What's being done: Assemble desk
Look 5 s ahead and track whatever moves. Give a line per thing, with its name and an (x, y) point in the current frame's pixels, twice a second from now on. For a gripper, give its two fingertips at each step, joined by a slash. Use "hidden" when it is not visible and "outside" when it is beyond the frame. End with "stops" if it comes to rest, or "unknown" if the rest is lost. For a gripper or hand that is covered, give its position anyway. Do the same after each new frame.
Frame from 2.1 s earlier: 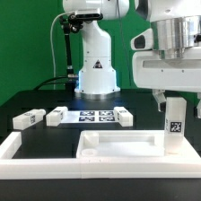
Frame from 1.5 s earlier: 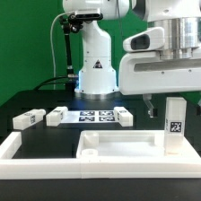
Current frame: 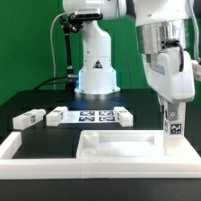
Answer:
robot gripper: (165, 112)/(172, 121) (163, 111)/(187, 122) (159, 112)/(198, 118) (158, 117)/(198, 117) (164, 116)/(186, 118) (164, 115)/(182, 120) (168, 114)/(176, 121) (169, 112)/(179, 122) (169, 111)/(184, 122) (163, 112)/(196, 120) (157, 115)/(199, 117)

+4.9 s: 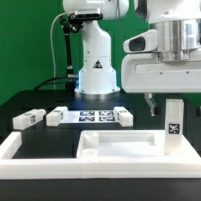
white desk leg: (174, 128) (174, 129) (174, 129) (172, 129) (170, 128) stops
robot gripper: (155, 116)/(199, 117) (162, 115)/(189, 119) (169, 114)/(178, 122) (170, 107)/(174, 114) (169, 98)/(173, 105) (169, 92)/(174, 98) (169, 89)/(178, 94) (169, 86)/(182, 91) (161, 89)/(184, 92) (150, 97)/(181, 98) (134, 105)/(168, 101)

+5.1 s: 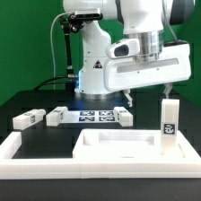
white desk leg: (123, 116) (123, 116) (123, 116) (123, 116) (123, 116) (123, 116) (123, 116) (122, 114) (115, 106) (104, 96) (101, 90)
robot gripper: (131, 106)/(165, 101) (123, 113)/(153, 106) (120, 116)/(148, 109) (117, 115)/(144, 110) (115, 116)/(141, 111) (115, 120)/(141, 117) (116, 120)/(135, 118) (117, 118)/(131, 116) (108, 109)/(124, 107) (96, 96)/(113, 94) (93, 84)/(111, 83)

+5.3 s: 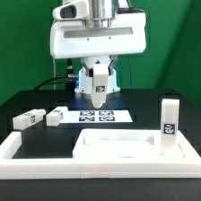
white desk leg: (100, 86) (96, 88) (93, 89) (90, 93) (88, 99) (85, 104) (85, 113) (87, 120) (87, 124) (86, 125) (85, 125)
robot gripper: (91, 77)/(110, 76) (86, 76)/(107, 75) (82, 75)/(104, 74) (78, 77)/(101, 76) (76, 83)/(99, 83) (74, 89)/(97, 89) (75, 97)/(97, 97) (76, 104)/(98, 105) (74, 108)/(101, 109) (69, 109)/(107, 110) (65, 104)/(108, 105)

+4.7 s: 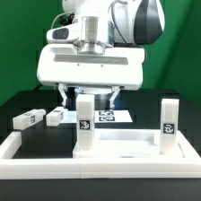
white desk leg: (85, 125) (85, 125) (85, 125) (85, 125) (86, 125) (89, 125) stops
robot gripper: (67, 109)/(109, 110) (65, 101)/(107, 101) (63, 110)/(106, 109) (68, 115)/(102, 114) (73, 114)/(94, 115) (79, 111)/(91, 116) (84, 109)/(89, 116) (77, 110)/(98, 118) (69, 101)/(101, 103) (65, 98)/(103, 97) (69, 105)/(110, 104)

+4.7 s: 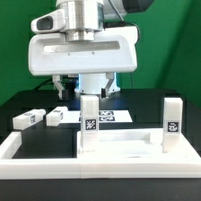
white desk leg: (90, 125) (90, 125) (88, 126) (85, 126) (82, 126) (88, 127) (88, 127) (88, 127) (88, 127) (85, 127) (85, 127)
robot gripper: (65, 100)/(104, 98) (72, 108)/(114, 107) (75, 108)/(101, 107) (75, 107)/(95, 108) (79, 106)/(88, 112) (92, 109)/(92, 116) (88, 103)/(103, 111) (77, 105)/(106, 110) (67, 110)/(103, 113) (74, 112)/(94, 115) (77, 111)/(88, 116)

